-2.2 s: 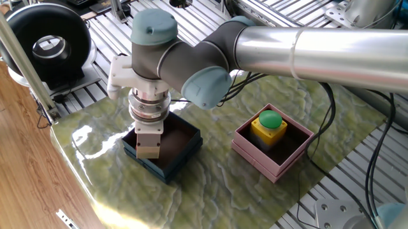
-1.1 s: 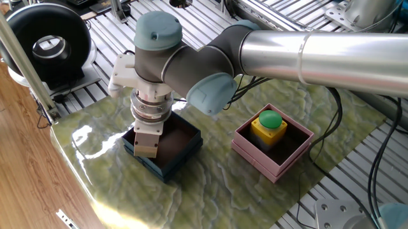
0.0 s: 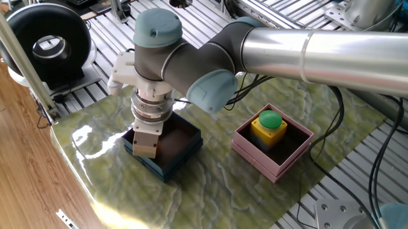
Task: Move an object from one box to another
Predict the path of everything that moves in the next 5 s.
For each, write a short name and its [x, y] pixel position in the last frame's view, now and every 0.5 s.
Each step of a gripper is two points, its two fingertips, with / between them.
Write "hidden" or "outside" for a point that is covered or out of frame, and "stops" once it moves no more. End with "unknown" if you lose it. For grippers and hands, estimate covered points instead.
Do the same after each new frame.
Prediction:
gripper: [148, 143]/[149, 141] [149, 143]/[149, 140] [151, 139]/[152, 136] [148, 143]/[149, 139] [148, 154]/[150, 132] [148, 152]/[150, 130] [147, 153]/[148, 131] [146, 153]/[148, 132] [146, 150]/[147, 135] [146, 149]/[147, 136] [146, 143]/[147, 141]

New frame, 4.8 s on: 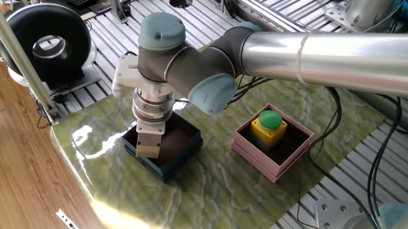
gripper: [146, 143]/[147, 141] [145, 143]/[146, 141] [147, 143]/[147, 140] [146, 142]/[147, 140] [145, 151]/[147, 137] [147, 140]/[147, 138] [151, 138]/[151, 136] [152, 136]/[152, 134] [144, 140]/[145, 133] [142, 147]/[145, 127] [142, 148]/[146, 127]

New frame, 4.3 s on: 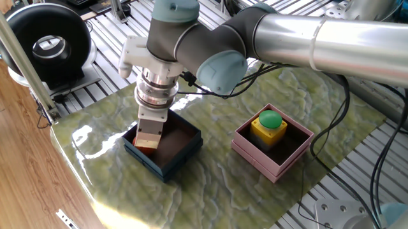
small orange basketball: [144, 144] [144, 144] [143, 143] [142, 143] [141, 144] [140, 144] [140, 144] [142, 143] [148, 139] [154, 134] [159, 130]
tiny soccer ball: hidden hidden hidden hidden hidden [157, 141] [157, 141] [157, 142] [149, 144] [141, 146] [134, 148]
gripper: [142, 144]/[143, 131] [143, 147]/[146, 126] [142, 149]/[146, 129] [140, 152]/[145, 132] [139, 151]/[143, 137] [140, 147]/[140, 145] [141, 146]/[142, 144] [144, 144]/[144, 142] [149, 142]/[150, 140] [154, 138]/[155, 136] [160, 131]/[161, 129]

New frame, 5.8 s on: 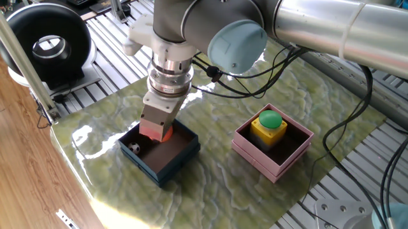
small orange basketball: [161, 130] [173, 127] [189, 122] [204, 118] [224, 118] [252, 116] [271, 114] [273, 114] [271, 118] [270, 122] [268, 130]
gripper: [162, 131]/[163, 129] [157, 131]/[159, 129] [178, 126]/[179, 124] [205, 119]/[206, 117] [231, 119]/[231, 117] [255, 116]/[256, 114] [275, 115]/[275, 113] [277, 113]/[277, 111] [273, 119]/[273, 116] [272, 125]/[272, 119] [272, 129]/[272, 115]

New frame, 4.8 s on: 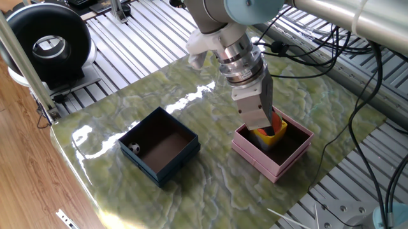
small orange basketball: [270, 123] [265, 141] [278, 155] [280, 153] [284, 149] [287, 146] [291, 143] stops
gripper: [272, 129]/[272, 116] [272, 132]/[271, 112] [271, 132]/[271, 112] [267, 132]/[267, 112] [229, 127]/[233, 114] [177, 119]/[185, 107] [153, 123]/[158, 117] [154, 130]/[159, 124] [157, 139]/[162, 133] [152, 155]/[156, 148] [145, 152]/[149, 145]

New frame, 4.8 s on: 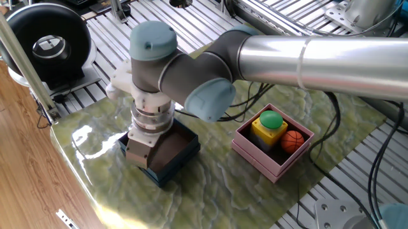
gripper: [150, 156]/[154, 149] [140, 149]/[144, 142] [138, 143]/[142, 136] [138, 144]/[146, 131] [138, 145]/[146, 132] [138, 148]/[146, 136] [135, 149]/[144, 136] [132, 151]/[140, 139] stops

